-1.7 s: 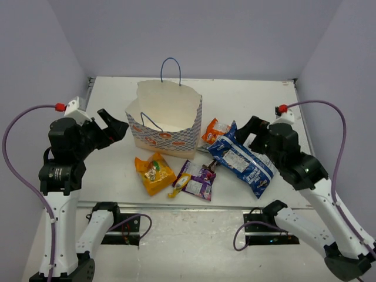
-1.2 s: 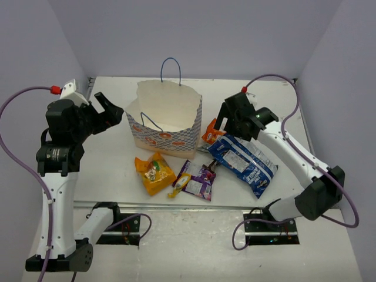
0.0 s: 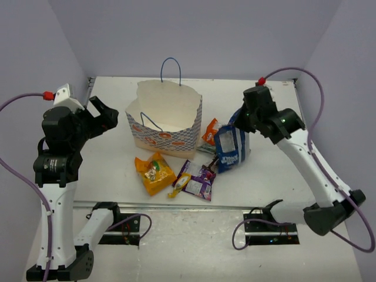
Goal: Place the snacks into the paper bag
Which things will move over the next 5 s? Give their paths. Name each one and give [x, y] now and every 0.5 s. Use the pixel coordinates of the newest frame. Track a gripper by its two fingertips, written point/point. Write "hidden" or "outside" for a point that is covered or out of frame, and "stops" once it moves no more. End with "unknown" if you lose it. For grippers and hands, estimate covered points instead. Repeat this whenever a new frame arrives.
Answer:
blue chip bag: [233, 141] [227, 95] [197, 62] [163, 81] [155, 112] [157, 118] stops
yellow-orange candy bag: [155, 173] [155, 173] [155, 173] [155, 173] [154, 174] [154, 175] [154, 175] [154, 175] [165, 181] [164, 158] [144, 95]
yellow M&M's packet: [180, 185] [180, 185] [180, 185] [180, 185] [180, 185] [180, 185] [180, 185] [180, 185] [185, 191] [189, 194] [189, 194]
brown candy bar: [213, 164] [206, 158] [205, 157] [205, 157] [205, 157] [205, 157] [205, 157] hidden hidden [205, 157] [205, 157]
checkered paper bag: [166, 119] [161, 118] [160, 118] [161, 118] [162, 116] [162, 115] [162, 115] [160, 115] stops
robot's left gripper: [95, 120]/[116, 112] [95, 122]/[116, 114] [92, 123]/[114, 114] [90, 125]/[112, 116] [91, 127]/[112, 117] [92, 121]/[113, 111] [92, 112]/[113, 102] [86, 112]/[108, 101] [76, 115]/[100, 104] [77, 122]/[100, 111] [87, 128]/[110, 122]
robot's right gripper: [234, 122]/[234, 122] [240, 58]/[240, 58] [199, 29]/[199, 29] [161, 29]/[162, 29] [166, 48]/[175, 49] [185, 130]/[197, 122] [182, 165]/[194, 158] [167, 174]/[179, 167] [167, 183]/[167, 183] [176, 170]/[177, 169] [151, 93]/[152, 92]

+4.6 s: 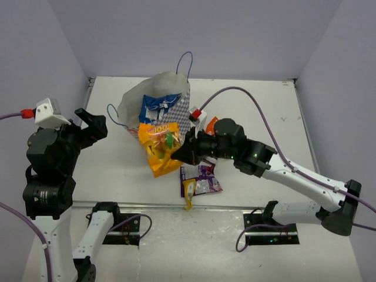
yellow-orange candy bag: [160, 148] [138, 76] [153, 106] [160, 106] stops
purple snack pouch: [200, 180] [200, 180] [200, 180] [200, 180] [200, 180] [200, 180] [200, 180] [200, 180] [203, 180] [213, 143] [177, 95]
robot's left gripper: [80, 126]/[103, 116] [92, 129]/[115, 125] [93, 130]/[117, 129] [104, 110]/[127, 112] [153, 91]/[175, 98] [198, 152]/[218, 170] [192, 171]/[208, 186] [197, 166]/[208, 183] [209, 177]/[209, 177] [221, 145]/[221, 145] [170, 79]/[170, 79]
robot's right gripper: [172, 154]/[173, 153] [147, 86]/[148, 85] [141, 81]/[159, 75] [177, 70]/[198, 64] [200, 92]/[221, 87] [235, 97]/[258, 95] [250, 107]/[273, 107] [249, 109]/[272, 109] [252, 109]/[275, 110] [255, 108]/[278, 110] [250, 107]/[273, 109]

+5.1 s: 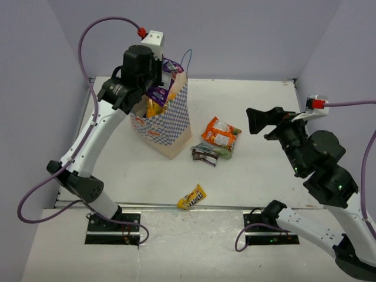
purple snack pouch: [162, 82] [166, 88] [168, 108] stops
yellow M&M's packet: [192, 197] [192, 197] [192, 197] [192, 197] [192, 197] [193, 198] [194, 196] [184, 174] [167, 118] [150, 111] [152, 109]
robot's left gripper: [161, 72]/[161, 72] [146, 61]/[171, 62] [119, 67]/[146, 64] [110, 73]/[136, 70] [98, 80]/[125, 76] [96, 83]/[123, 78] [92, 85]/[119, 80] [93, 86]/[120, 81] [94, 85]/[121, 80] [97, 83]/[124, 78] [120, 80]/[146, 78]
robot's right gripper: [248, 108]/[271, 109] [233, 113]/[255, 111] [206, 161]/[223, 153] [198, 190]/[210, 182] [191, 197]/[204, 189] [187, 194]/[201, 186] [199, 194]/[201, 193] [195, 178]/[197, 176] [178, 103]/[181, 102] [151, 84]/[170, 79] [197, 103]/[218, 99]

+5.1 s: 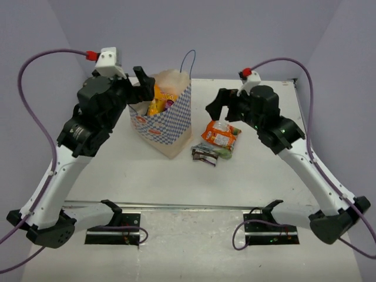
small green packet: [222, 153] [222, 153] [222, 153] [222, 153] [220, 139] [201, 102] [168, 85] hidden hidden hidden hidden
robot's left gripper: [128, 80]/[154, 79] [172, 82]/[196, 86] [157, 80]/[183, 84] [147, 77]/[174, 82] [138, 73]/[167, 77] [124, 74]/[154, 76] [111, 78]/[141, 78] [115, 77]/[145, 78] [121, 84]/[150, 85] [126, 93]/[153, 93] [118, 87]/[147, 88]
robot's right gripper: [206, 107]/[227, 105] [218, 142]/[237, 141] [214, 151]/[232, 150] [217, 152]/[227, 152] [223, 149]/[223, 149] [207, 95]/[207, 95] [170, 77]/[171, 77] [158, 75]/[174, 73] [210, 108]/[227, 110] [226, 125]/[242, 133] [224, 134]/[240, 143]

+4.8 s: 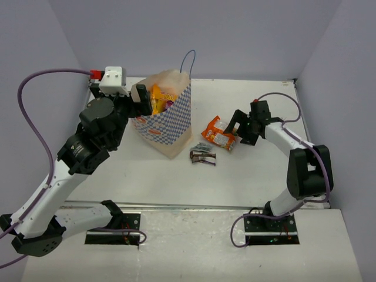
orange and white snack bag: [222, 133] [222, 133] [221, 133] [220, 133] [222, 132] [223, 118] [204, 84] [154, 101] [143, 112] stops
robot's left gripper: [120, 90]/[148, 91] [112, 86]/[142, 87] [112, 84]/[142, 85] [110, 87]/[140, 87] [112, 83]/[142, 84] [114, 80]/[144, 82] [110, 82]/[141, 84] [101, 89]/[132, 90] [92, 92]/[123, 91] [99, 94]/[128, 93] [93, 97]/[122, 95]
robot's right gripper: [225, 132]/[240, 141] [226, 134]/[240, 142] [232, 135]/[232, 135] [224, 131]/[239, 141] [226, 133]/[226, 134] [232, 127]/[233, 128] [210, 85]/[211, 85] [159, 67]/[165, 68] [178, 86]/[193, 88] [203, 150]/[219, 158] [203, 149]/[221, 155]

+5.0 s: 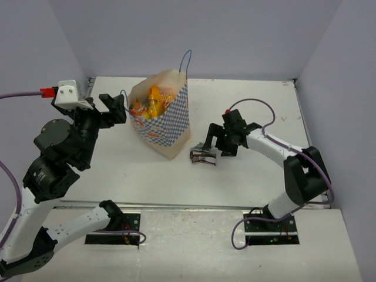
small silver-blue packet: [201, 147] [201, 147] [194, 147] [193, 148] [193, 148] [193, 147] [197, 134] [186, 100] [166, 74] hidden hidden
robot's left gripper: [93, 97]/[122, 95] [94, 94]/[124, 92] [92, 92]/[122, 89] [103, 85]/[134, 84] [100, 85]/[131, 84] [97, 85]/[128, 84] [105, 84]/[135, 83] [103, 84]/[133, 83] [98, 84]/[129, 83] [100, 86]/[131, 85] [115, 86]/[144, 86]
robot's right gripper: [203, 149]/[221, 155] [200, 144]/[217, 149] [206, 144]/[208, 144] [199, 145]/[214, 151] [194, 142]/[209, 148] [197, 145]/[198, 145] [205, 131]/[205, 131] [201, 89]/[202, 89] [157, 70]/[174, 68] [188, 111]/[206, 109] [212, 143]/[230, 147]

